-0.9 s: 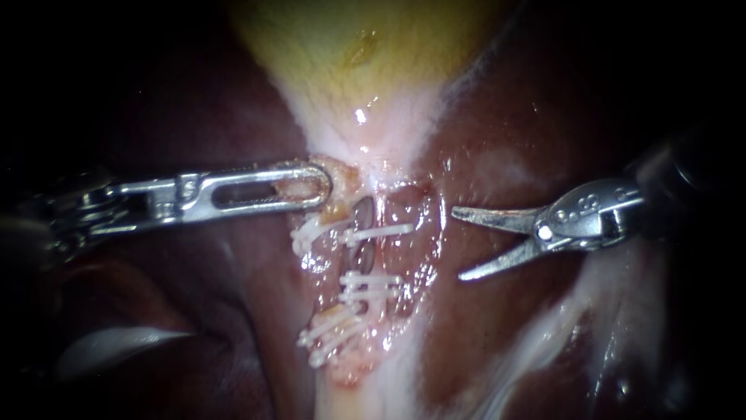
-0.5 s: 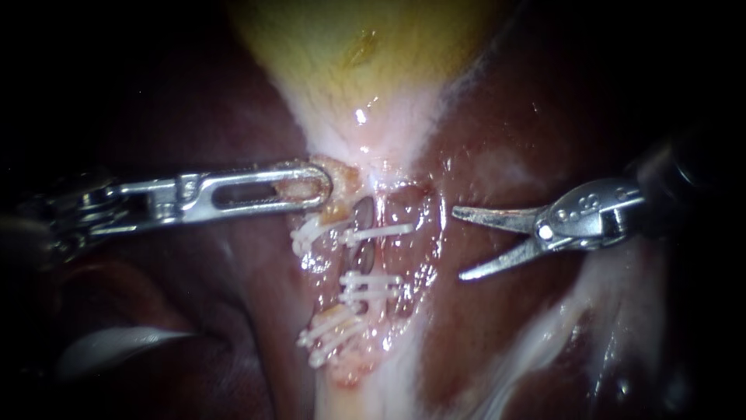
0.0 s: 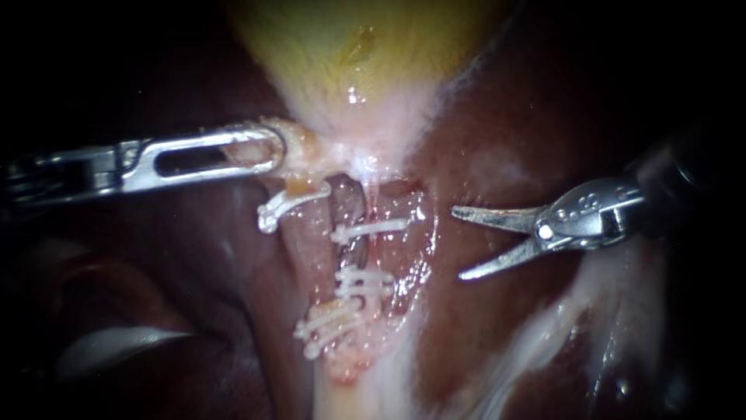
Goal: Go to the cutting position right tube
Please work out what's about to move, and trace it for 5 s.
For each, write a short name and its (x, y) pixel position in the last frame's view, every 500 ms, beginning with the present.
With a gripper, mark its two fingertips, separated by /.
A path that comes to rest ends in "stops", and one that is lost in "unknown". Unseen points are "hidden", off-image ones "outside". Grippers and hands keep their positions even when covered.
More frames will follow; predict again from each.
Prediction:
thin red tube with white clips: (373, 247) (372, 246) (372, 246) (372, 246) (372, 246) (372, 246) (372, 246) (372, 246) (364, 247) (355, 247) (347, 247)
right gripper: (451, 211)/(459, 276) (441, 209)/(446, 275) (426, 211)/(425, 268) (411, 232)/(404, 281) (398, 240)/(388, 282) (372, 243)/(362, 269) (349, 247)/(342, 271) (344, 250)/(336, 273) (328, 250)/(327, 278) (313, 250)/(318, 283) (297, 251)/(309, 288)

